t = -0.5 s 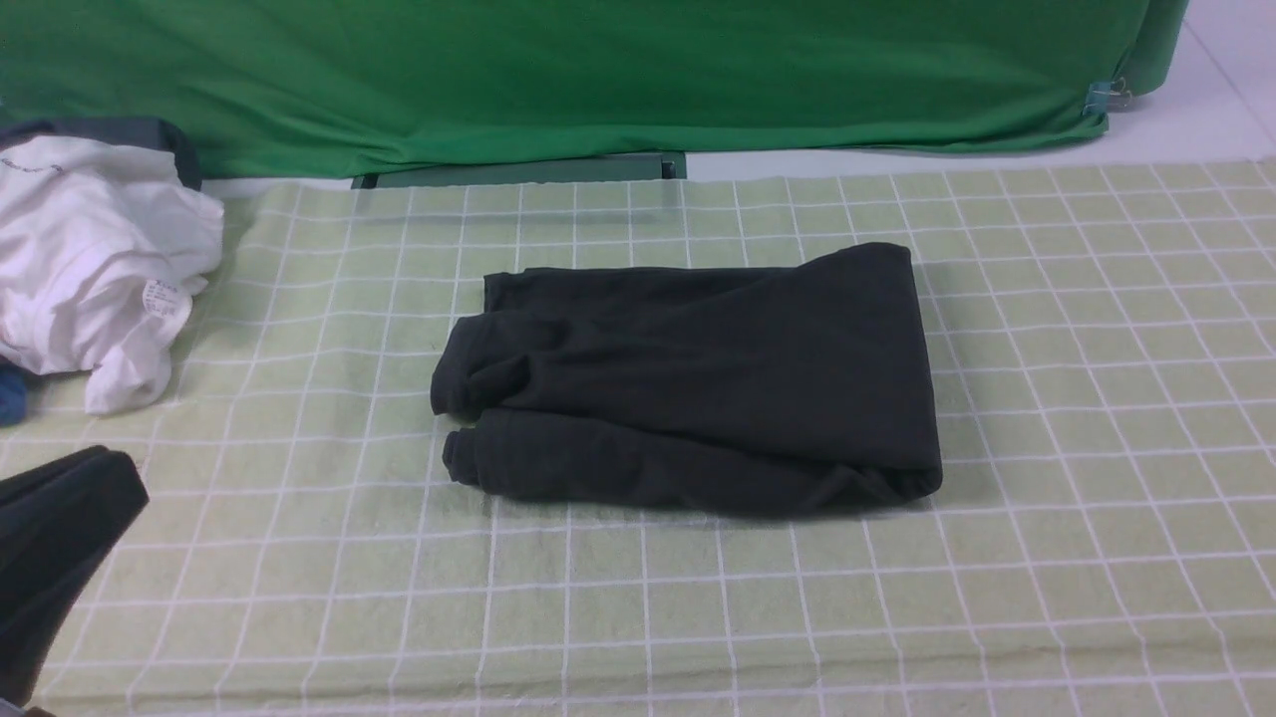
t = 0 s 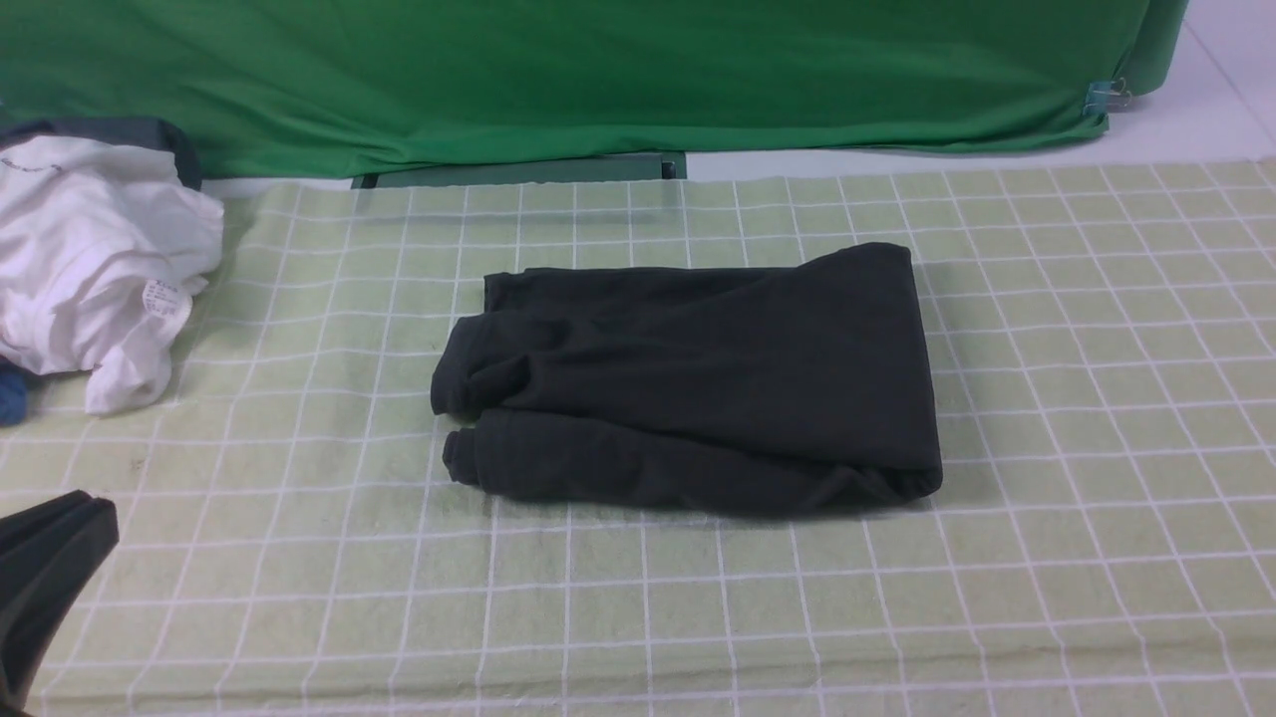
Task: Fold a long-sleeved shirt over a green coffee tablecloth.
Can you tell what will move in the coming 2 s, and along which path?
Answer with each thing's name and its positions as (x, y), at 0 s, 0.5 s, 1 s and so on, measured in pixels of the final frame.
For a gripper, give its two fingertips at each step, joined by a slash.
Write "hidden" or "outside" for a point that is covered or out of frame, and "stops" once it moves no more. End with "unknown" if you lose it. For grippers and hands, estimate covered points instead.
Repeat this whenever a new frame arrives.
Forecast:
robot's left gripper: (83, 517)/(87, 518) (109, 552)/(112, 553) (85, 588)/(88, 589) (91, 604)/(94, 605) (91, 605)/(94, 605)

